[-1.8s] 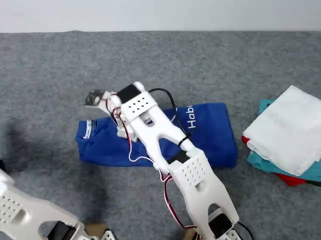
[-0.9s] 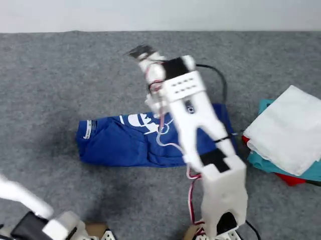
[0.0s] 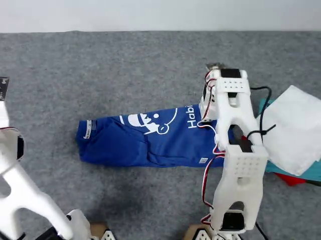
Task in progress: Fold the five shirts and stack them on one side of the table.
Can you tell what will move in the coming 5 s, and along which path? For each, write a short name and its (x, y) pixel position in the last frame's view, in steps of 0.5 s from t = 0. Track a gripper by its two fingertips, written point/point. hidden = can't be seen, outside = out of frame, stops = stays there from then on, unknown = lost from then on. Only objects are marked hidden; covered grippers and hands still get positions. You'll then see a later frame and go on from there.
blue shirt with white print: (160, 137) (161, 137) (164, 134) (149, 137) (133, 138) (125, 139) (124, 139) (124, 138) (124, 140) (124, 145) (124, 145)
right gripper: (217, 126)/(232, 123) (226, 126)/(229, 125) (233, 115)/(236, 114) (179, 122)/(182, 120) (136, 129)/(139, 126) (113, 133)/(115, 131) (122, 132)/(124, 129) (138, 130)/(141, 127) (131, 132)/(134, 128) (103, 141)/(106, 137) (96, 157)/(99, 153)

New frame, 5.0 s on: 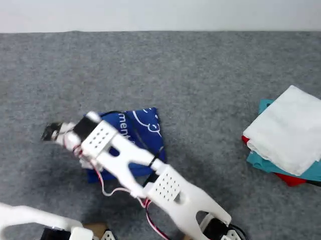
blue shirt with white print: (124, 145) (123, 147) (122, 147) (123, 146) (123, 146) (123, 146) (123, 145) (123, 145) (123, 145) (133, 138) (146, 129)
right gripper: (96, 157)/(99, 153) (97, 143)/(100, 139) (112, 115)/(116, 110) (122, 114)/(126, 110) (99, 120)/(103, 115) (106, 120)/(111, 114) (113, 119)/(119, 112) (130, 126)/(144, 120) (137, 134)/(153, 127) (149, 126)/(161, 120) (163, 113)/(169, 108)

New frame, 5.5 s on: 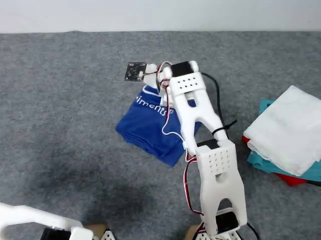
blue shirt with white print: (159, 121) (159, 119) (159, 119) (159, 119) (159, 119) (160, 118) (184, 102) (234, 95) (281, 105) (286, 120) (289, 129)
right gripper: (177, 101)/(178, 97) (178, 97)/(186, 91) (170, 100)/(187, 99) (152, 116)/(174, 121) (154, 120)/(168, 124) (161, 118)/(166, 119) (192, 95)/(196, 96) (245, 93)/(249, 93) (295, 102)/(300, 103) (302, 106)/(311, 110) (296, 120)/(307, 124)

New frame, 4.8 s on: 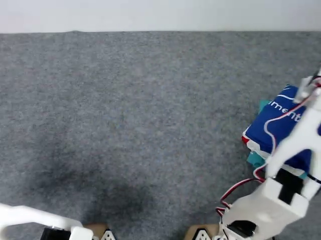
right gripper: (306, 109)/(318, 113) (280, 137)/(290, 141) (307, 127)/(314, 130) (311, 131)/(317, 135) (310, 142)/(315, 146) (309, 153)/(313, 157) (314, 151)/(319, 155) (311, 149)/(316, 152) (293, 142)/(298, 144) (275, 134)/(280, 136) (257, 135)/(262, 135)

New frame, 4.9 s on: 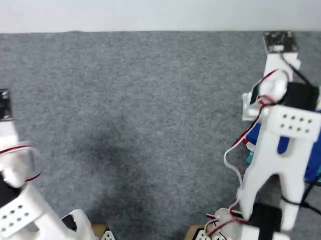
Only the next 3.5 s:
left gripper: (17, 161)/(23, 160) (63, 156)/(68, 155) (77, 171)/(82, 170) (83, 187)/(88, 187) (85, 191)/(90, 192) stops
right gripper: (261, 128)/(265, 129) (243, 160)/(247, 162) (231, 185)/(235, 186) (227, 194)/(231, 195) (226, 197)/(230, 197) stops

